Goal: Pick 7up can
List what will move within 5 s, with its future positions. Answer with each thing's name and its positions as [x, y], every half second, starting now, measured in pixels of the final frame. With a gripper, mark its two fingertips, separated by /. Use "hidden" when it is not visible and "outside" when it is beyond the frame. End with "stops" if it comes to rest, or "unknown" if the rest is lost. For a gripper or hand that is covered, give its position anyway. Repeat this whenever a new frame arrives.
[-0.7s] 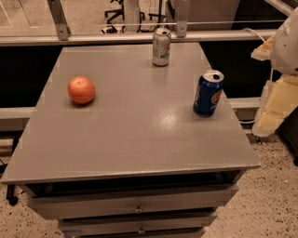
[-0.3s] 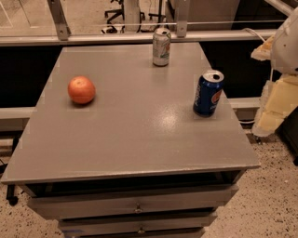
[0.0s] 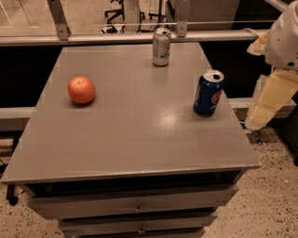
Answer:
robot gripper: [250, 126]/[249, 51] [210, 88]/[225, 27] [188, 69]/[211, 18] [175, 59]/[201, 17] [167, 58]/[188, 24] [154, 54]/[170, 29] [149, 53]/[161, 33] [148, 54]/[158, 35] [147, 55]/[154, 38] [147, 54]/[153, 40] [150, 52]/[153, 43]

